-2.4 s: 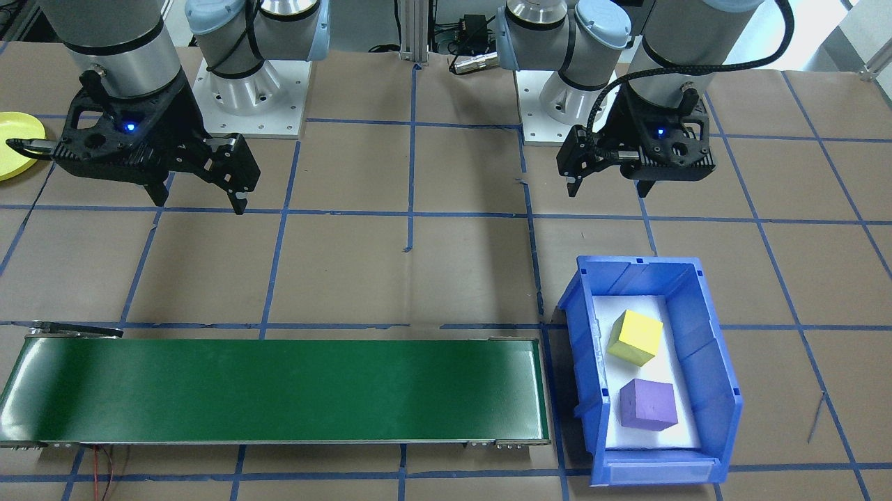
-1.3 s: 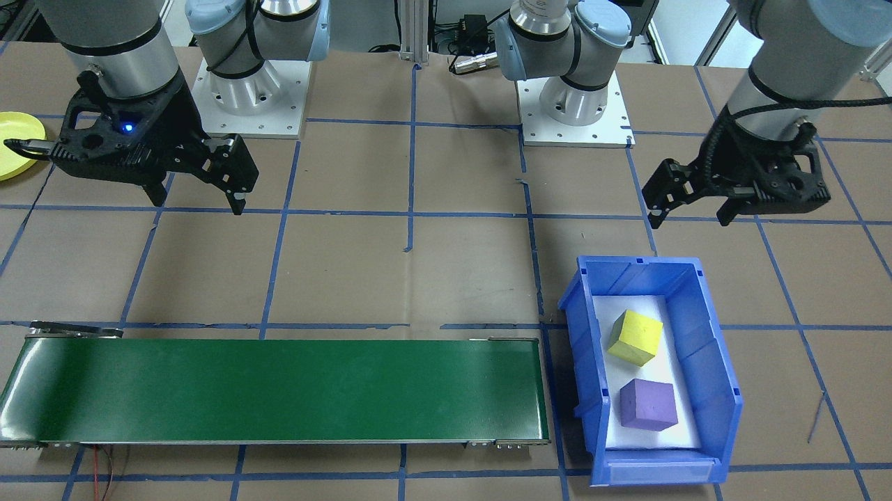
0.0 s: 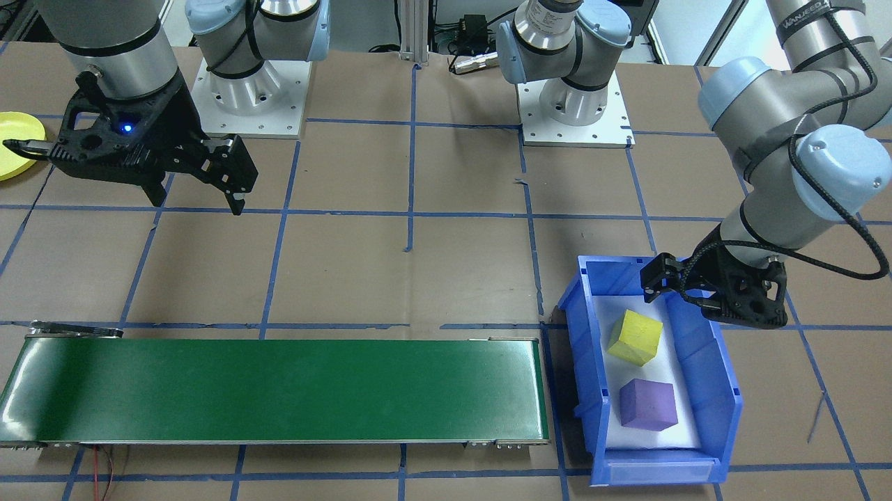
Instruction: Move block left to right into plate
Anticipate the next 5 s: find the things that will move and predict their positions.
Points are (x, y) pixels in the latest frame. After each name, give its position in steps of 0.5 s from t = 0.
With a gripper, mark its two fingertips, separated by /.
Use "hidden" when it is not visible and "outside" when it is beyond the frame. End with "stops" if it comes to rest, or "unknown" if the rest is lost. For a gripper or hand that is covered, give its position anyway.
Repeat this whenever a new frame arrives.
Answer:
yellow block: (636, 337) (636, 338) (636, 339) (636, 340) (636, 341) (636, 342) (622, 331) (606, 319) (558, 342) (509, 372) (491, 374)
robot's left gripper: (708, 308)/(649, 299) (689, 318)/(634, 301) (686, 338)/(632, 320) (678, 346)/(626, 328) (665, 345)/(615, 328) (639, 340)/(634, 338) (666, 336)/(662, 335) (639, 300)/(634, 298) (563, 338)/(558, 337) (542, 371)/(483, 351) (552, 365)/(491, 348)

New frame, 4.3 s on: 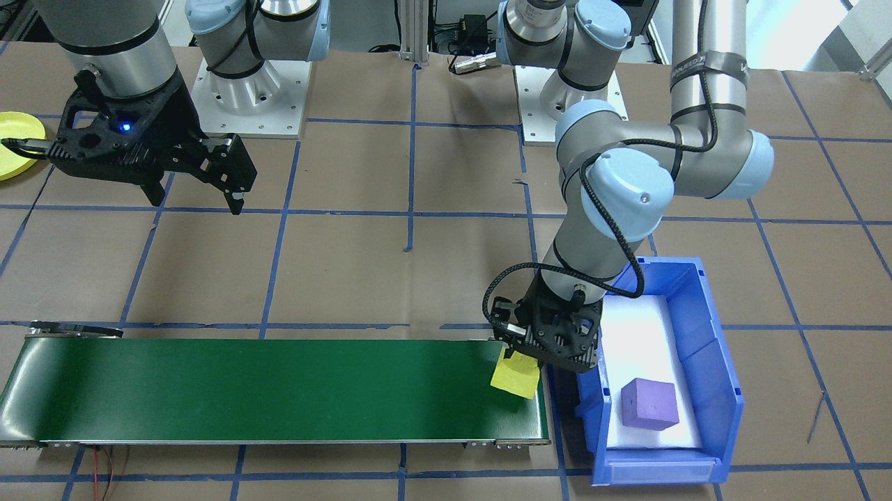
yellow block: (517, 372) (499, 374) (480, 375) (461, 377) (439, 377) (417, 377) (395, 377) (371, 377) (348, 377) (325, 378) (302, 378)
robot's left gripper: (538, 364)/(510, 355) (540, 370)/(481, 352) (580, 356)/(518, 343) (641, 334)/(575, 327) (703, 335)/(637, 328) (722, 346)/(659, 338) (701, 373)/(642, 364) (701, 404)/(642, 394) (684, 410)/(631, 400) (649, 407)/(642, 406) (670, 392)/(661, 390)
robot's right gripper: (236, 210)/(163, 202) (237, 210)/(163, 202) (236, 210)/(163, 201) (235, 210)/(162, 202) (233, 211)/(160, 202) (233, 211)/(159, 202) (202, 212)/(128, 203) (170, 237)/(96, 230) (112, 312)/(42, 305) (102, 377)/(34, 370) (129, 386)/(68, 380)

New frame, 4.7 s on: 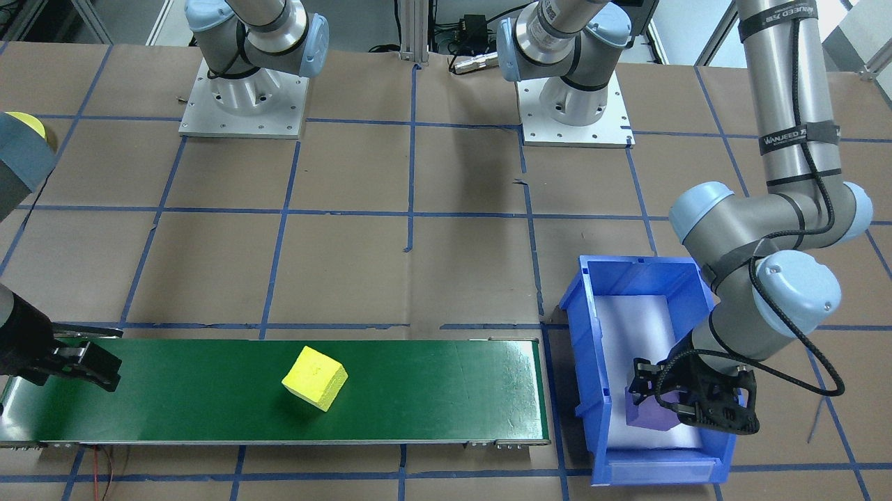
yellow block: (315, 379) (292, 378) (270, 377) (247, 377) (224, 377) (204, 377) (183, 377) (167, 377) (133, 366) (84, 347) hidden
purple block: (652, 406) (622, 388) (592, 370) (555, 375) (514, 390) (492, 388) (470, 386) (448, 385) (425, 385) (404, 385) (380, 385)
robot's left gripper: (656, 406)/(648, 404) (668, 373)/(659, 371) (604, 358)/(596, 356) (552, 381)/(537, 377) (547, 387)/(489, 371) (569, 370)/(506, 354) (605, 319)/(539, 308) (647, 244)/(579, 236) (661, 206)/(591, 199) (667, 194)/(597, 189) (664, 202)/(595, 198)
robot's right gripper: (114, 384)/(49, 378) (134, 384)/(74, 378) (133, 383)/(73, 375) (132, 383)/(72, 375) (130, 384)/(71, 375) (145, 382)/(95, 363) (166, 387)/(120, 368) (174, 403)/(131, 385) (173, 393)/(150, 384) (124, 373)/(102, 365) outside

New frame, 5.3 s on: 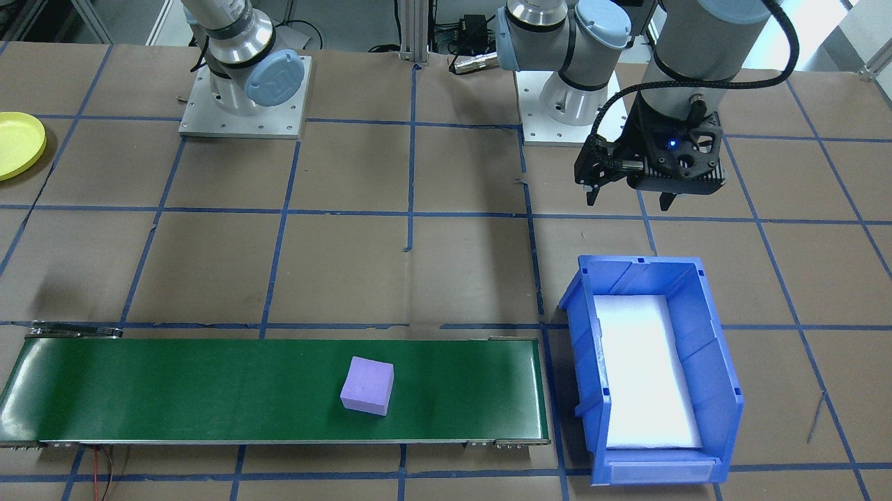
purple block: (367, 385) (345, 385) (323, 385) (300, 385) (277, 385) (254, 385) (230, 385) (206, 385) (184, 386) (163, 386) (142, 387)
robot's right gripper: outside outside outside outside outside outside outside outside (113, 333)/(50, 333) (159, 380)/(101, 376) (168, 409)/(115, 403)

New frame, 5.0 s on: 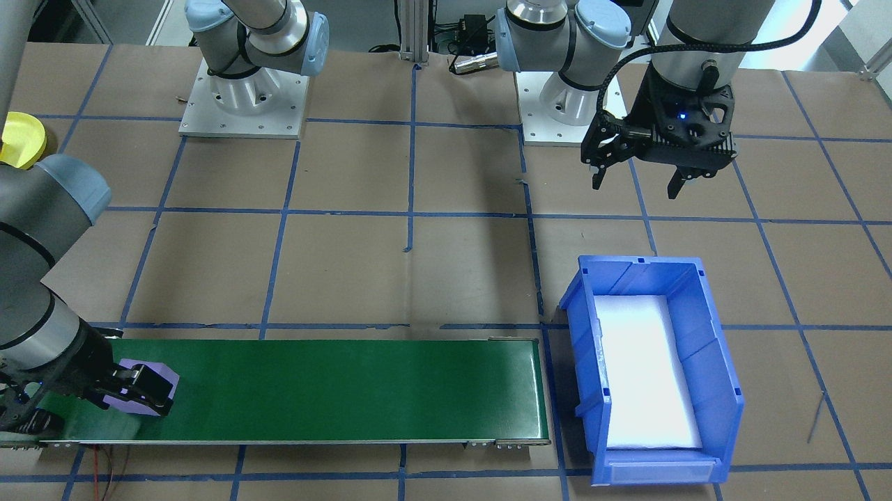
purple block: (142, 387) (128, 386) (114, 385) hidden hidden hidden hidden hidden hidden hidden hidden
robot's right gripper: (168, 409)/(115, 403) (165, 399)/(122, 392) (138, 392)/(112, 388) (18, 372)/outside outside outside outside outside outside outside (144, 176)/(74, 164)

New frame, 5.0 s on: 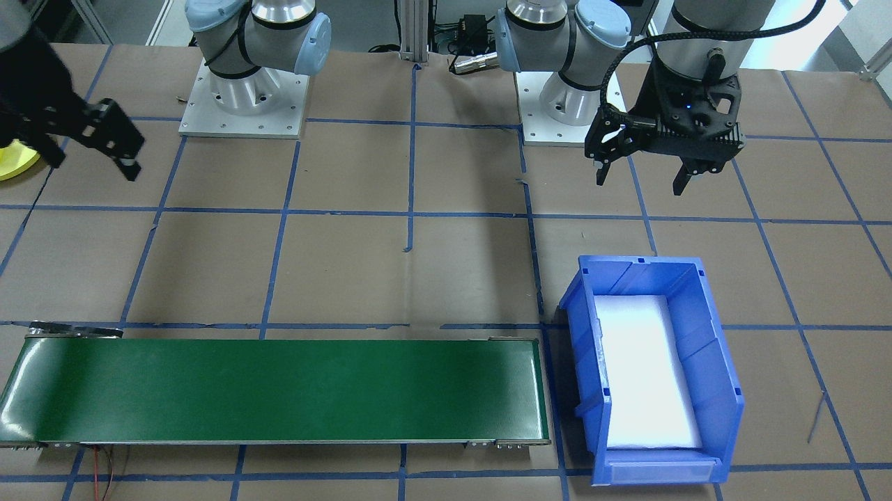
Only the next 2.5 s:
robot's right gripper: (144, 176)/(74, 164) (254, 177)/(188, 161) stops

